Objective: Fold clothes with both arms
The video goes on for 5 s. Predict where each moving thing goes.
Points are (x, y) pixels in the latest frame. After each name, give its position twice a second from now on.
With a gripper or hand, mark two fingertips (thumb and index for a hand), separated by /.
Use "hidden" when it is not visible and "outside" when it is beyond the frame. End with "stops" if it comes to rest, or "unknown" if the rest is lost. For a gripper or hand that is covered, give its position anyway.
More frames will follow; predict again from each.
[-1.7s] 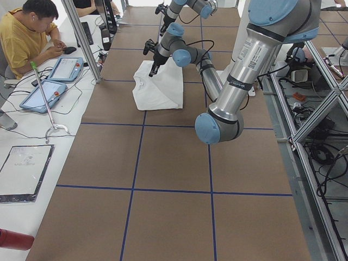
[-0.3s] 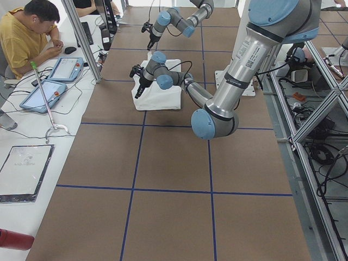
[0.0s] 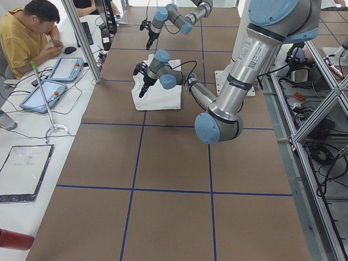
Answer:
white T-shirt: (157, 84) (157, 84) (157, 84) (157, 85) (156, 88) (151, 97) (146, 102) (141, 103) (136, 104) stops
robot's left gripper: (140, 97)/(143, 92) (159, 104)/(163, 94) (173, 108)/(176, 99) (176, 105)/(176, 104) (175, 109)/(175, 109) (145, 120)/(145, 120) (111, 117)/(111, 116) (104, 109)/(105, 108) (107, 111)/(115, 103) (109, 112)/(118, 103) (110, 112)/(118, 104)
robot's right gripper: (148, 50)/(150, 46) (148, 49)/(152, 42) (148, 49)/(152, 42) (148, 48)/(152, 41) (149, 49)/(153, 42) (151, 50)/(155, 43) (154, 51)/(157, 45) (155, 55)/(159, 48) (148, 68)/(156, 63) (142, 79)/(149, 75) (144, 83)/(149, 79)

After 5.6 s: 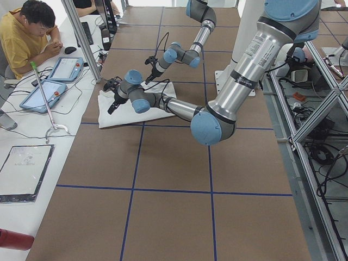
white T-shirt: (136, 104) (136, 104) (144, 96) (154, 85) stops
robot's right gripper: (146, 84)/(150, 81) (148, 83)/(148, 83) (156, 73)/(156, 73) (169, 65)/(169, 65) (165, 67)/(168, 62) (158, 79)/(163, 71) (161, 83)/(165, 74) (166, 83)/(169, 74) (167, 82)/(170, 72) (171, 77)/(172, 66) (176, 66)/(177, 56)

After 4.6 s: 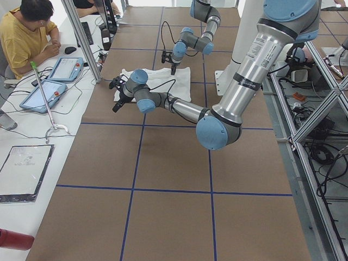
robot's left gripper: (115, 111)/(123, 102) (115, 111)/(123, 102) (122, 106)/(130, 96) (151, 97)/(156, 85) (177, 99)/(178, 87) (186, 101)/(186, 91) (186, 102)/(185, 93) (185, 103)/(185, 95) (185, 102)/(185, 97) (185, 98)/(185, 98) (185, 97)/(185, 97)
robot's right gripper: (172, 74)/(174, 63) (177, 64)/(177, 54) (176, 59)/(176, 49) (178, 55)/(178, 48) (178, 53)/(180, 49) (179, 53)/(180, 49) (179, 53)/(180, 49) (179, 53)/(180, 49) (179, 54)/(180, 49) (179, 54)/(182, 50) (181, 62)/(187, 59)

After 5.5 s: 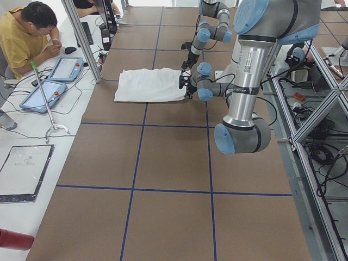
white T-shirt: (154, 85) (154, 85) (154, 85) (154, 85) (154, 85) (154, 85) (156, 84) (162, 80) (168, 77) (164, 79) (161, 80)
robot's left gripper: (185, 97)/(185, 96) (185, 97)/(185, 96) (185, 97)/(185, 96) (185, 97)/(185, 96) (185, 96)/(185, 96) (186, 94)/(186, 94) (188, 88)/(188, 88) (193, 78)/(193, 77) (197, 69)/(197, 68) (181, 69)/(181, 69) (159, 73)/(159, 73)
robot's right gripper: (183, 72)/(190, 69) (184, 75)/(191, 71) (184, 76)/(190, 73) (183, 77)/(190, 74) (183, 77)/(187, 75) (183, 76)/(183, 76) (181, 73)/(182, 72) (194, 56)/(194, 56) (194, 53)/(195, 53) (182, 55)/(183, 55) (166, 58)/(167, 58)

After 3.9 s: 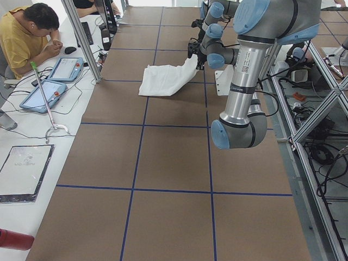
white T-shirt: (168, 77) (165, 78) (162, 80) (159, 81) (157, 81) (155, 82) (155, 82) (154, 82) (153, 80) (151, 78) (150, 77)
hand on the right: (57, 44)/(62, 46) (56, 45)/(61, 48) (56, 47)/(59, 51) (56, 47)/(59, 52) (56, 46)/(59, 51) (56, 46)/(59, 51) (56, 45)/(60, 49) stops
robot's left gripper: (197, 69)/(197, 68) (183, 69)/(183, 69) (161, 73)/(161, 72) (150, 80)/(150, 80) (143, 85)/(144, 85) (142, 86)/(143, 82) (141, 90)/(147, 81) (141, 90)/(147, 81) (142, 90)/(148, 81) (143, 91)/(148, 81) (139, 90)/(142, 81)
robot's right gripper: (195, 53)/(196, 53) (184, 55)/(185, 54) (168, 58)/(169, 57) (156, 65)/(157, 64) (153, 65)/(154, 64) (149, 65)/(154, 62) (154, 71)/(161, 65) (152, 75)/(158, 68) (142, 70)/(148, 62) (137, 63)/(142, 55) (138, 58)/(143, 51)

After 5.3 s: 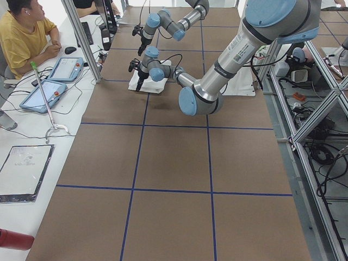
robot's left gripper: (137, 91)/(140, 83) (134, 96)/(137, 88) (126, 99)/(128, 91) (128, 93)/(131, 85) (137, 94)/(145, 85) (130, 115)/(141, 105) (129, 151)/(139, 137) (139, 182)/(146, 163) (158, 192)/(162, 172) (161, 189)/(165, 169) (161, 189)/(165, 169)
robot's right gripper: (140, 56)/(145, 49) (141, 56)/(146, 48) (142, 56)/(146, 49) (143, 52)/(147, 45) (148, 34)/(149, 28) (155, 8)/(154, 2) outside (178, 1)/outside stops

